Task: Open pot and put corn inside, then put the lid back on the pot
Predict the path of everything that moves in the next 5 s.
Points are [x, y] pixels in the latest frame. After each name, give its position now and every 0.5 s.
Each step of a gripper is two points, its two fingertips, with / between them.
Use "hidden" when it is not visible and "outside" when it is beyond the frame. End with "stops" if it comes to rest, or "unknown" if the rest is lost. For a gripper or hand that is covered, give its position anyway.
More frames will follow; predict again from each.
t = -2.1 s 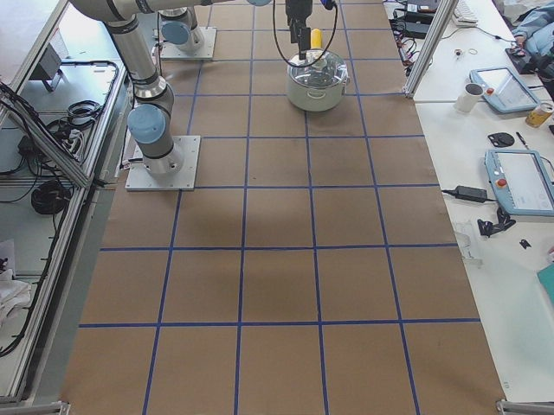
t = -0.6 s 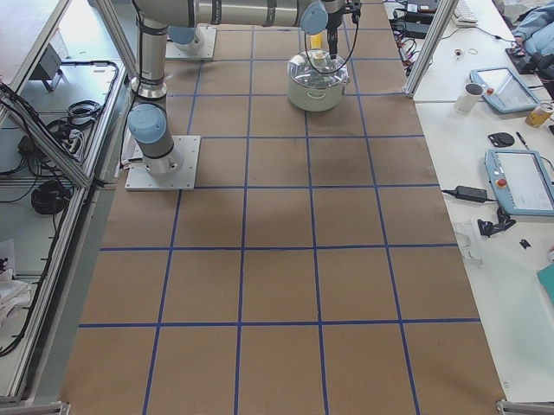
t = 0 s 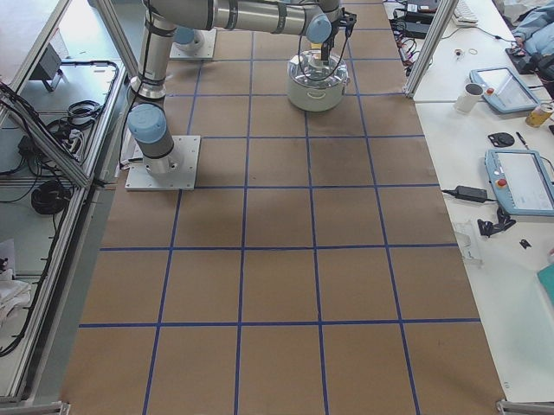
glass pot lid: [318, 68] [318, 68] [318, 68] [318, 67] [318, 64] [318, 62] [318, 64] [317, 82] [317, 90] stops
yellow corn cob: [316, 39] [316, 39] [316, 39] [316, 39] [316, 39] [316, 39] hidden hidden hidden hidden [313, 71]
right gripper: [325, 65]/[325, 58] [323, 65]/[322, 59] [320, 66]/[319, 60] [318, 65]/[318, 60] [319, 62]/[319, 57] [320, 59]/[320, 54] [321, 60]/[321, 55] [322, 77]/[322, 71] [323, 84]/[323, 79] stops

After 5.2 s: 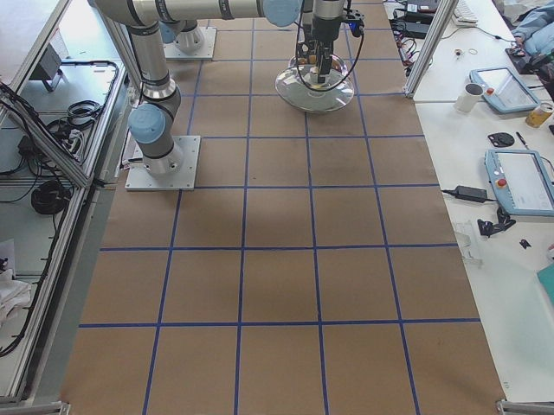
glass pot lid: [315, 88] [316, 87] [318, 80] [321, 69] [324, 58] [324, 55] [322, 58] [320, 61] stops
right gripper: [321, 83]/[321, 78] [322, 82]/[322, 77] [324, 76]/[323, 71] [325, 65]/[324, 60] [326, 55]/[325, 50] [325, 53]/[324, 48] [322, 55]/[322, 51] [320, 58]/[320, 54] stops
left gripper: [308, 68]/[319, 68] [309, 58]/[322, 58] outside outside outside outside outside outside outside outside outside

